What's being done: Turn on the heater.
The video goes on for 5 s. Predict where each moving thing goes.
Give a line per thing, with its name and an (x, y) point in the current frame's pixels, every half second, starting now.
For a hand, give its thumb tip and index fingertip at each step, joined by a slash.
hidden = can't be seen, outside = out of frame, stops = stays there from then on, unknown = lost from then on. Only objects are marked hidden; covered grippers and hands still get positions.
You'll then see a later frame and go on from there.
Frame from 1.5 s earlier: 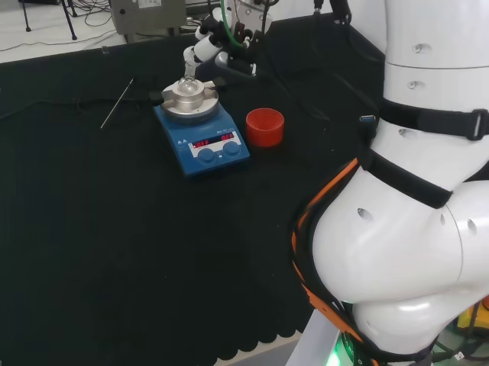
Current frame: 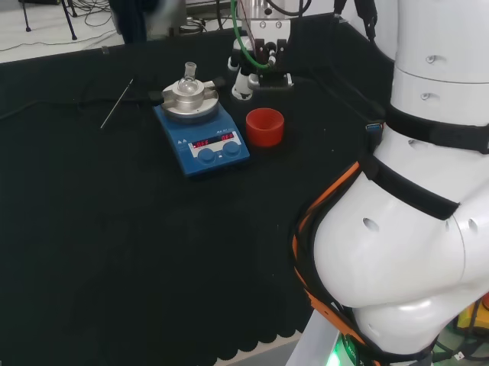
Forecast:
white and black robot hand: (241, 98)/(231, 69) (245, 108)/(232, 85) (252, 119)/(235, 99) (249, 131)/(230, 112) (244, 145)/(222, 126) (238, 155)/(215, 137) (232, 161)/(210, 144) (228, 165)/(206, 149) stops

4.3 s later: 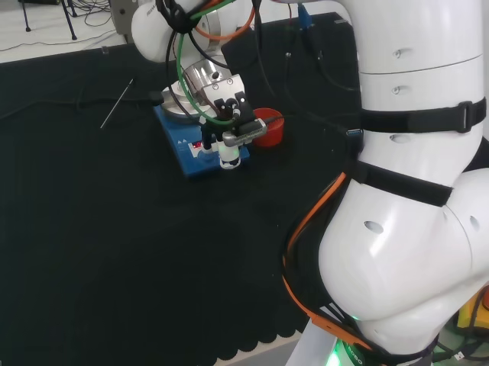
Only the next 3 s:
white and black robot hand: (229, 167)/(207, 152) (227, 165)/(205, 150) (228, 166)/(206, 152) (228, 167)/(206, 153) (227, 168)/(205, 152) (228, 169)/(205, 150) (228, 153)/(206, 137)

